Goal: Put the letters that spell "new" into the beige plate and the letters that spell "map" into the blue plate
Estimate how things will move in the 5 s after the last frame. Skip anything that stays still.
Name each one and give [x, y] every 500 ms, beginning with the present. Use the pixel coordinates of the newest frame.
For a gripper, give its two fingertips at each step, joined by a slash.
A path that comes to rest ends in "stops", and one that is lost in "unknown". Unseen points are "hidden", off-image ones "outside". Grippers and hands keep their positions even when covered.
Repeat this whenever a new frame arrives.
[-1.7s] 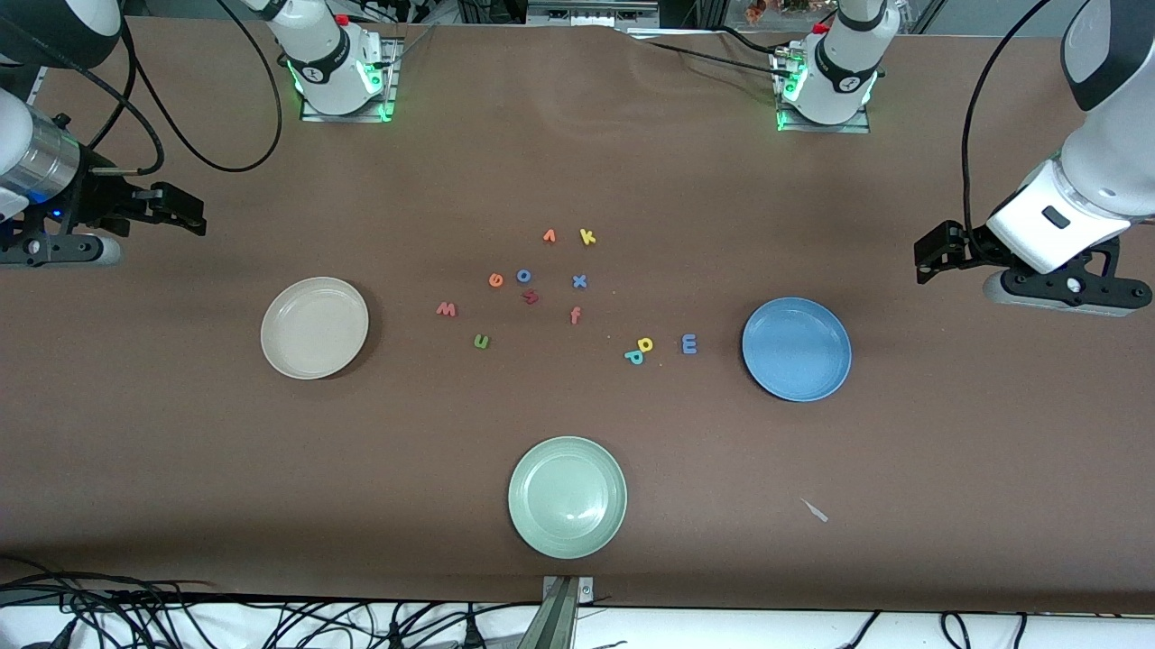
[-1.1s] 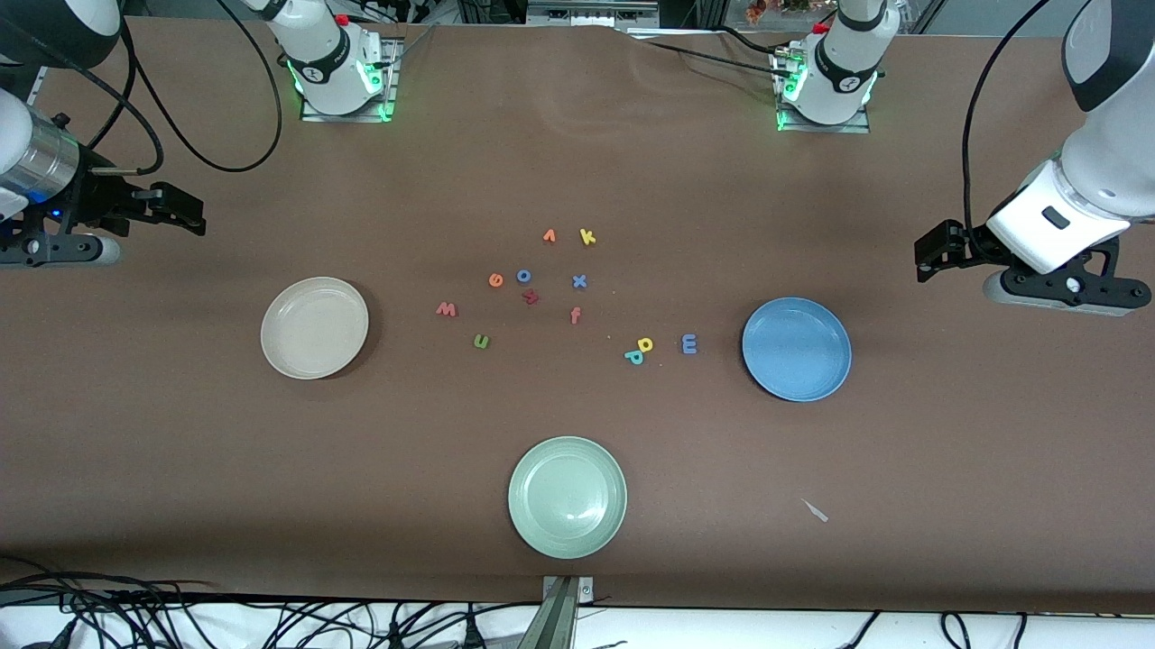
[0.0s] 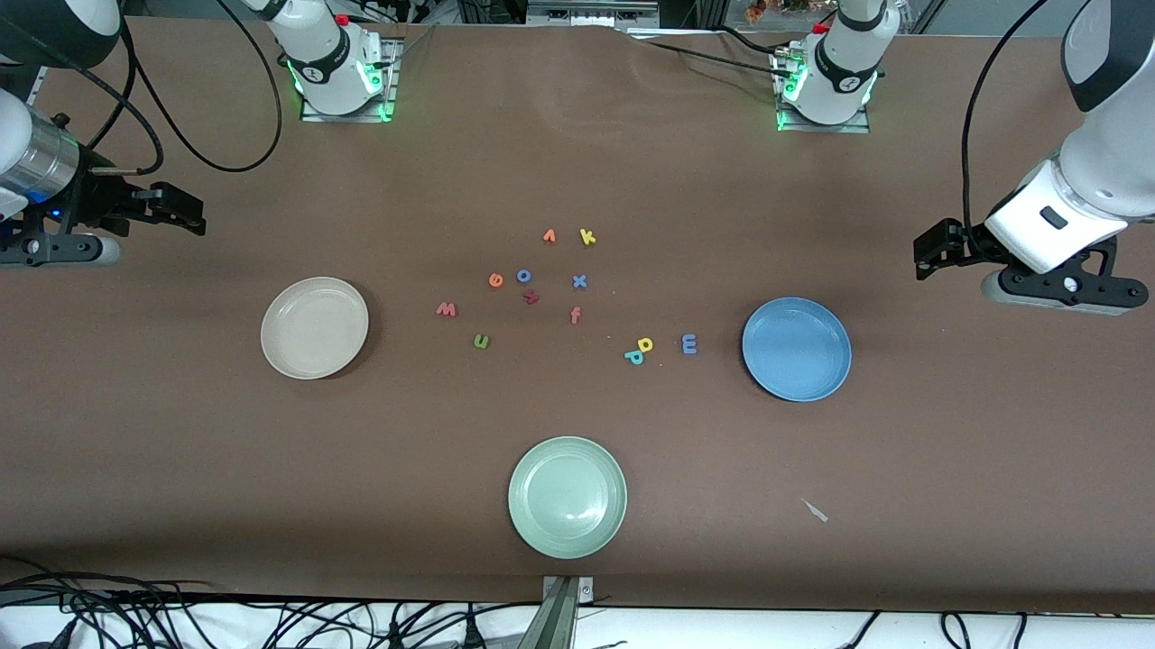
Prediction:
robot's left gripper: [921, 271]/[994, 280] [921, 271]/[994, 280] [921, 271]/[994, 280] [921, 271]/[994, 279] [921, 271]/[994, 279] [921, 270]/[994, 279] [921, 270]/[994, 278] [889, 265]/[961, 277] [814, 291]/[876, 307] [707, 332]/[759, 348] [681, 338]/[731, 347]
robot's right gripper: [132, 231]/[201, 230] [132, 231]/[201, 230] [132, 231]/[201, 230] [132, 231]/[201, 230] [133, 231]/[202, 230] [133, 231]/[202, 230] [133, 231]/[202, 229] [133, 231]/[202, 229] [158, 234]/[227, 229] [258, 270]/[319, 265] [379, 302]/[433, 310]

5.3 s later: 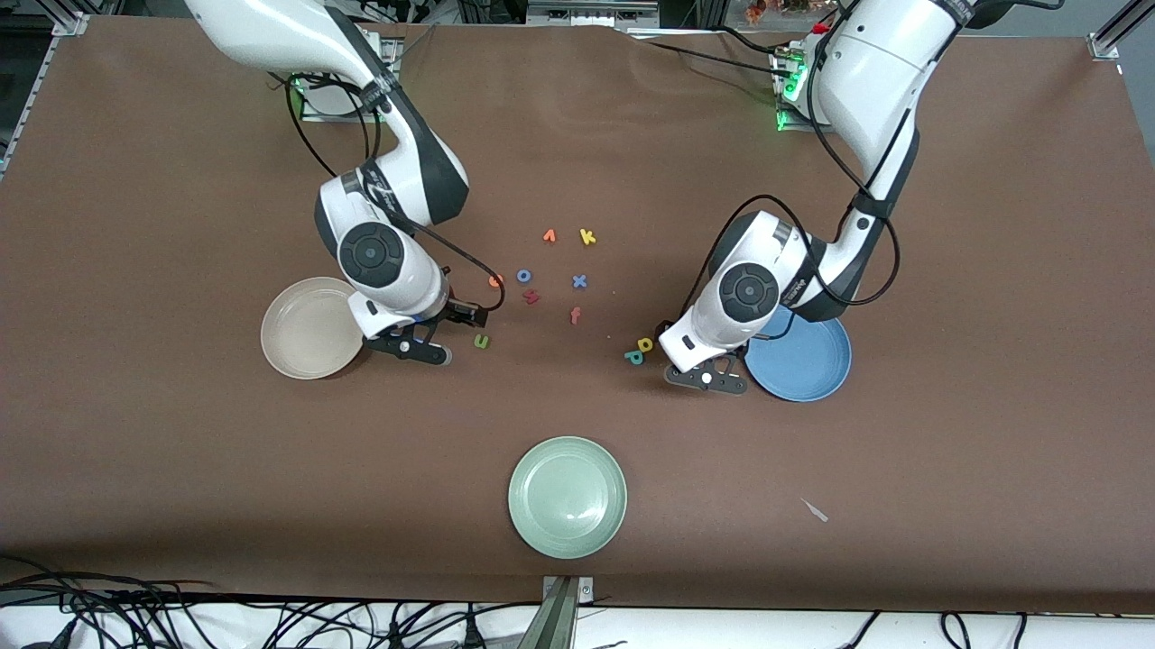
green letter n: [482, 341] [482, 341] [482, 341] [482, 341] [482, 341] [482, 341] [480, 345] [448, 349] [374, 340] [348, 330] [348, 330]
robot's left gripper: [668, 343]/[716, 352] [660, 338]/[706, 345] [669, 338]/[693, 342] [682, 334]/[695, 336] [785, 339]/[799, 345] [772, 325]/[799, 344] [706, 317]/[754, 331] [642, 334]/[688, 346] [630, 335]/[672, 352] [630, 346]/[658, 361] [632, 346]/[654, 357]
robot's right gripper: [422, 309]/[471, 321] [450, 322]/[492, 341] [459, 329]/[499, 348] [472, 331]/[500, 344] [480, 334]/[494, 341] [481, 335]/[492, 340] [480, 338]/[491, 343] [448, 339]/[460, 343] [357, 333]/[371, 334] [329, 326]/[352, 325] [366, 309]/[410, 324]

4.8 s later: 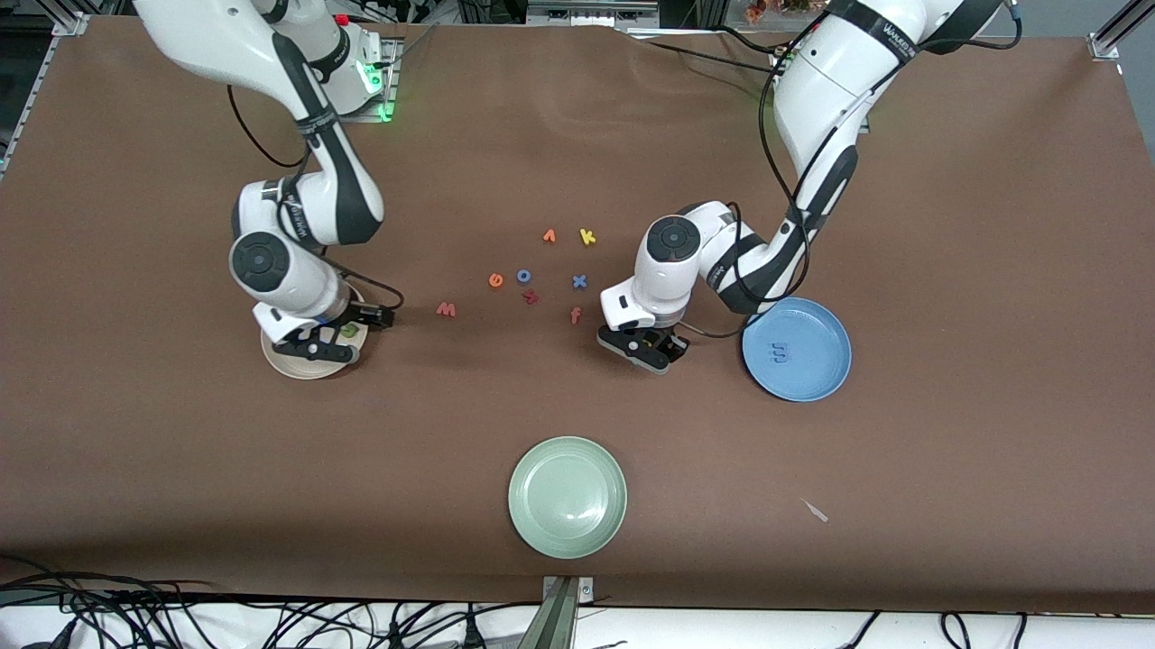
robot's left gripper: [631, 347]/[655, 359] [636, 345]/[650, 352] [653, 339]/[666, 345] [744, 346]/[759, 354] [788, 345]/[809, 363] [726, 330]/[771, 354] [655, 343]/[703, 357] [628, 343]/[668, 372] [620, 329]/[651, 365] stops
robot's right gripper: [339, 319]/[379, 324] [384, 303]/[423, 327] [416, 296]/[442, 332] [424, 293]/[441, 334] [436, 292]/[443, 336] [442, 298]/[448, 339] [449, 298]/[455, 335] [450, 300]/[457, 331] [448, 307]/[453, 329] stops

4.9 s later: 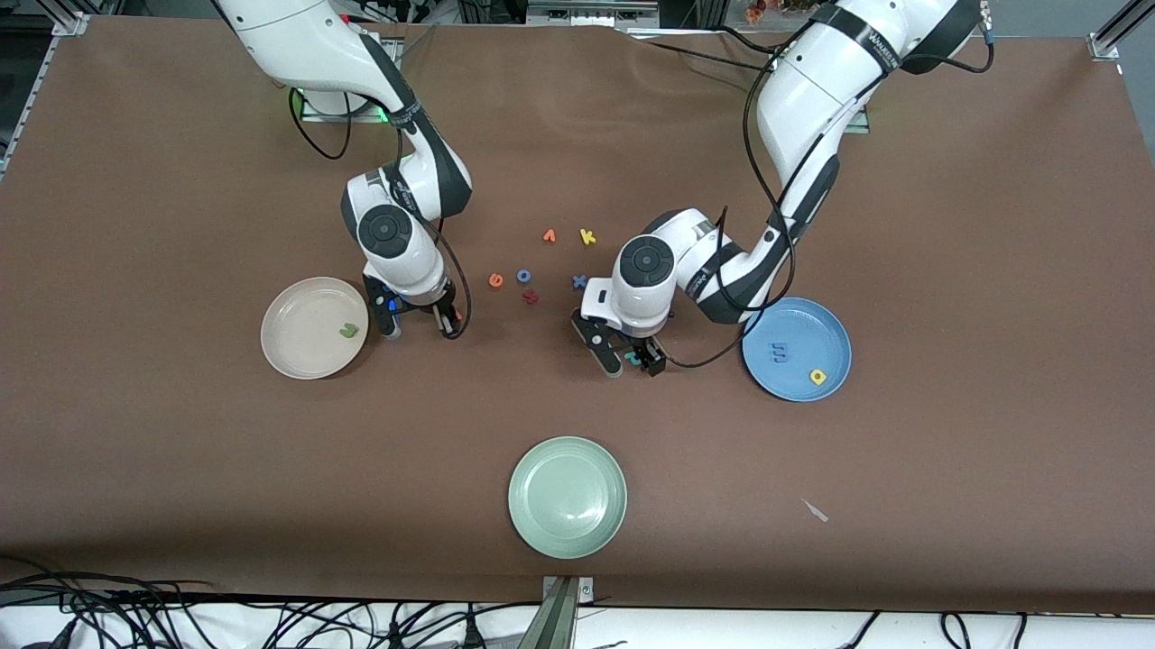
red letter w: [446, 308] hidden hidden hidden hidden hidden [327, 323] stops
teal letter p: [633, 357] [631, 357] [630, 357] hidden hidden hidden hidden [787, 332] stops
robot's left gripper: [618, 329]/[645, 366] [627, 342]/[644, 369] [630, 351]/[637, 363] [644, 350]/[653, 361] [743, 342]/[750, 356] [777, 335]/[782, 348] [790, 316]/[804, 351] [813, 302]/[840, 351] [856, 303]/[908, 350] [923, 269]/[995, 290] [919, 247]/[989, 257]
robot's right gripper: [450, 312]/[454, 323] [399, 310]/[409, 319] [334, 310]/[346, 317] [312, 312]/[337, 324] [354, 302]/[397, 322] [428, 282]/[472, 300] [468, 271]/[509, 286] [469, 266]/[509, 280] [475, 267]/[512, 279] stops

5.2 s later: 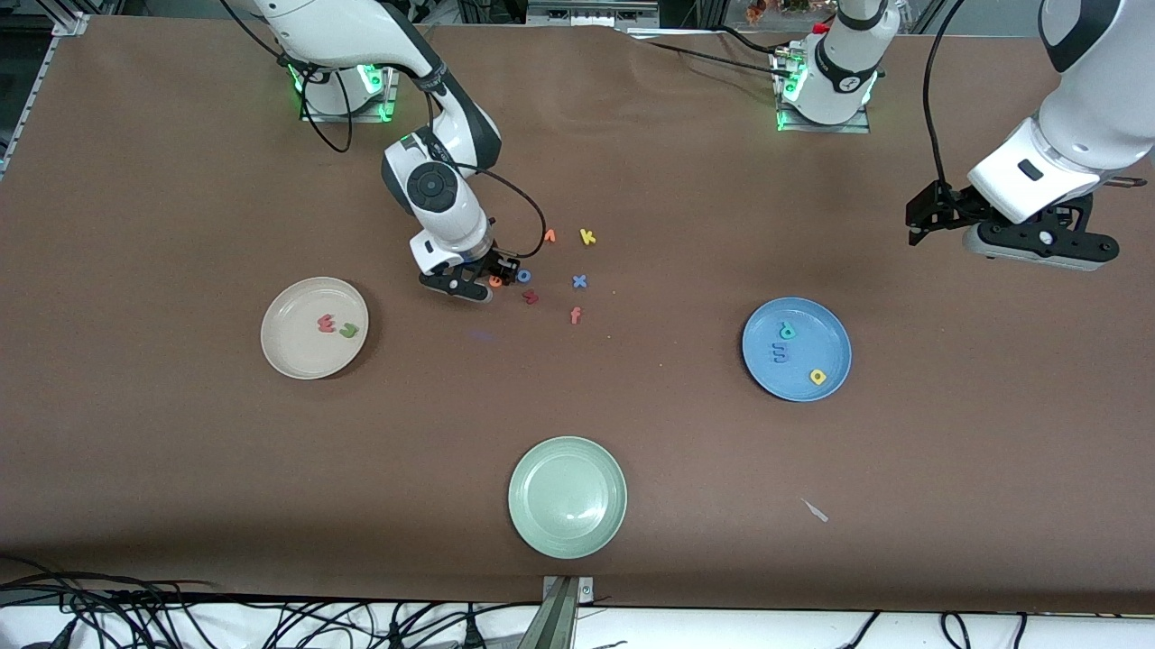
orange letter e: [496, 279] [496, 279] [496, 279] [496, 280] [491, 286] [458, 303] [373, 325] [344, 332] [343, 342] stops
robot's right gripper: [481, 274]/[507, 281] [482, 276]/[507, 282] [485, 278]/[506, 284] [489, 280]/[506, 284] [491, 283]/[504, 286] [458, 300]/[471, 302] [364, 325]/[378, 326] [309, 318]/[338, 320] [300, 309]/[352, 314] [297, 297]/[353, 301] [277, 286]/[337, 288]

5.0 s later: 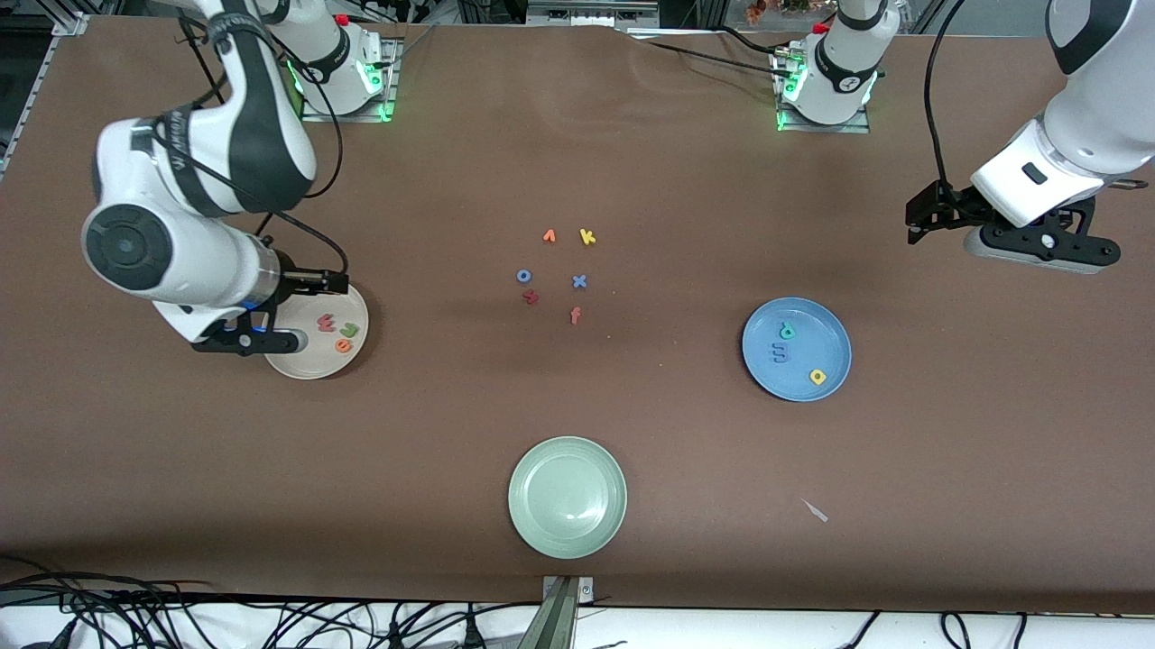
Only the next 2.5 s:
robot's right gripper: [277, 286]/[337, 288] [191, 261]/[257, 260] [126, 246]/[195, 241] [112, 246]/[183, 242] stops

